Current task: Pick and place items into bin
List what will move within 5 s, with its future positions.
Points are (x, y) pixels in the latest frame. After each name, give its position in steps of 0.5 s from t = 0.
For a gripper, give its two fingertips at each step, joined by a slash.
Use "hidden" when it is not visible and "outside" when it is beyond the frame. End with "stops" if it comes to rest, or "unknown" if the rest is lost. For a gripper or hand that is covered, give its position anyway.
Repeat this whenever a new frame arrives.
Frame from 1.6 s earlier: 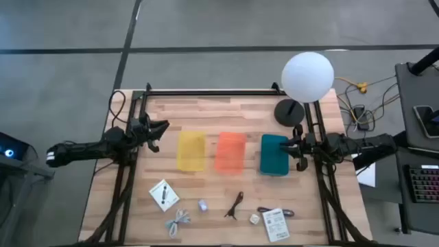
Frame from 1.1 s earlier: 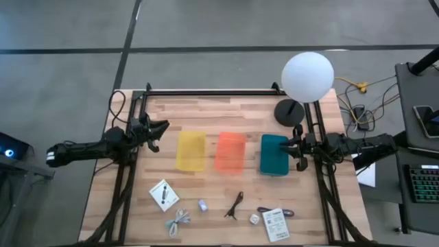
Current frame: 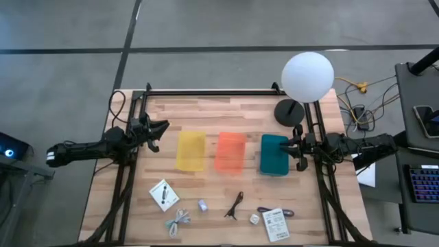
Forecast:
robot's left gripper: (169, 122)/(170, 124) (169, 122)/(170, 124) (169, 122)/(170, 124) (169, 122)/(170, 124) (169, 122)/(169, 123) (164, 119)/(164, 120) (163, 132)/(162, 133) (169, 149)/(167, 150) (172, 157)/(171, 158) (174, 157)/(173, 158) (177, 156)/(176, 157)
robot's right gripper: (278, 147)/(278, 144) (278, 147)/(278, 145) (278, 147)/(278, 144) (282, 134)/(282, 133) (289, 128)/(288, 127) (264, 139)/(262, 138) (247, 163)/(248, 161) (257, 193)/(259, 191) (255, 232)/(262, 224) (257, 223)/(263, 212) (252, 226)/(256, 214)

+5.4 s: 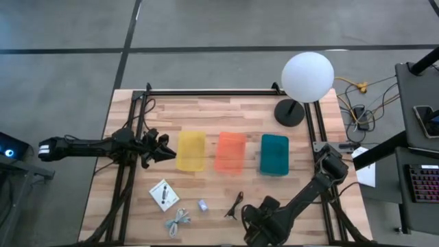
robot's left gripper: (177, 155)/(176, 157) (177, 155)/(176, 157) (177, 155)/(176, 156) (177, 155)/(176, 156) (177, 155)/(176, 156) (178, 155)/(177, 157) (177, 156)/(177, 158) (176, 161)/(176, 162) (178, 175)/(177, 176) (199, 193)/(195, 199) (208, 201)/(202, 208)
robot's right gripper: (252, 224)/(258, 214) (251, 224)/(257, 214) (251, 223)/(255, 214) (242, 214)/(246, 209) (232, 184)/(234, 179) (225, 157)/(228, 151) (224, 169)/(226, 156) (220, 190)/(227, 180) (238, 210)/(244, 199) (261, 223)/(264, 209) (272, 227)/(275, 211)

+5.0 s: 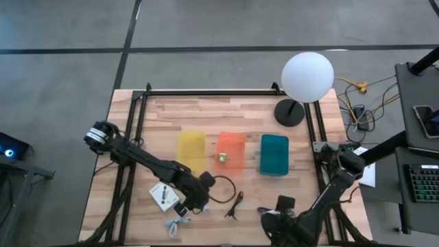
lavender charger: (203, 205) (203, 205) hidden hidden hidden hidden (226, 144) stops
robot's left gripper: (208, 201)/(202, 208) (206, 202)/(200, 208) (206, 202)/(201, 206) (214, 194)/(211, 198) (228, 140)/(227, 145) (224, 141)/(222, 151) (195, 165)/(192, 174) (164, 198)/(167, 206) (166, 219)/(171, 225) (174, 221)/(180, 226) (176, 221)/(179, 223)
robot's right gripper: (272, 227)/(275, 211) (273, 225)/(276, 210) (273, 225)/(276, 210) (272, 223)/(277, 211) (273, 220)/(280, 210) (274, 220)/(281, 209) (269, 209)/(274, 198) (263, 208)/(268, 196) (260, 204)/(265, 193) (264, 206)/(268, 195) (265, 206)/(269, 195)

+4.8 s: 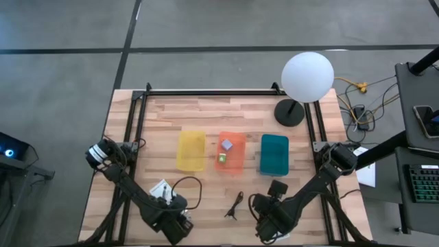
white coiled cable: (177, 223) (177, 222) (178, 210) (181, 188) (185, 164) (186, 150) stops
robot's left gripper: (178, 219)/(181, 222) (176, 221)/(179, 224) (179, 216)/(179, 216) (187, 159)/(188, 159) (187, 142)/(189, 142) (196, 158)/(198, 164) (175, 208)/(174, 216) (179, 223)/(177, 234) (178, 217)/(178, 228) (178, 219)/(178, 226) (178, 222)/(178, 223)
robot's right gripper: (264, 206)/(268, 195) (266, 205)/(270, 194) (268, 205)/(272, 195) (268, 204)/(274, 195) stops

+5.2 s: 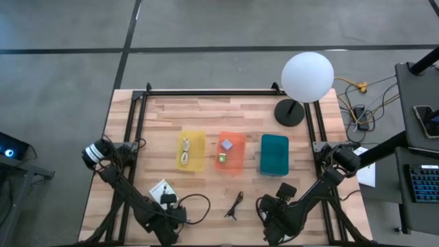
light blue coiled cable: (177, 222) hidden (187, 186) (197, 159) (201, 148) stops
black coiled cable: (235, 206) (235, 206) (235, 206) (235, 206) (235, 206) (235, 206) (235, 206) (235, 206) hidden hidden (204, 181)
robot's left gripper: (179, 222)/(179, 223) (184, 217)/(184, 218) (188, 175)/(188, 176) (187, 146)/(191, 145) (196, 167)/(197, 176) (190, 191)/(191, 199) (192, 192)/(192, 200) (192, 190)/(193, 199) (192, 190)/(193, 199) (192, 190)/(193, 199) (191, 186)/(192, 194)
robot's right gripper: (272, 207)/(277, 197) (272, 206)/(276, 197) (274, 203)/(279, 194) (274, 203)/(281, 195) (269, 204)/(272, 193) (245, 204)/(241, 194) (237, 208)/(230, 199) (238, 209)/(232, 200) (236, 210)/(231, 201) (236, 208)/(233, 203) (216, 198)/(216, 197)

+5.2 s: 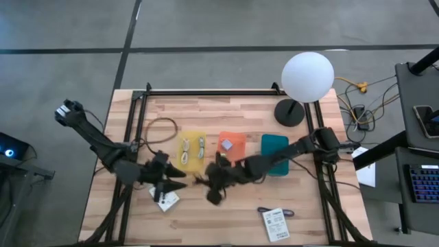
black coiled cable: (204, 181) (190, 147) (191, 151) (193, 156) stops
white box with adapter picture: (164, 196) (164, 196) (164, 196) (164, 196) (166, 196) (169, 197) (178, 201) (199, 208) (203, 210) stops
robot's left gripper: (186, 175)/(186, 184) (173, 160)/(171, 169) (175, 168)/(173, 179) (153, 187)/(157, 195) (148, 184)/(148, 184) (149, 187)/(149, 188) (174, 199)/(174, 199) (181, 202)/(182, 203) (189, 219)/(189, 219) (185, 222)/(186, 223) (191, 221)/(191, 221)
robot's right gripper: (204, 182)/(204, 181) (190, 150)/(192, 150) (186, 156)/(191, 150) (216, 171)/(218, 161) (214, 175)/(216, 165) (214, 179)/(216, 169) (223, 183)/(225, 173) (233, 193)/(234, 183) (228, 210)/(230, 201) (217, 207)/(219, 198) (216, 208)/(218, 201)

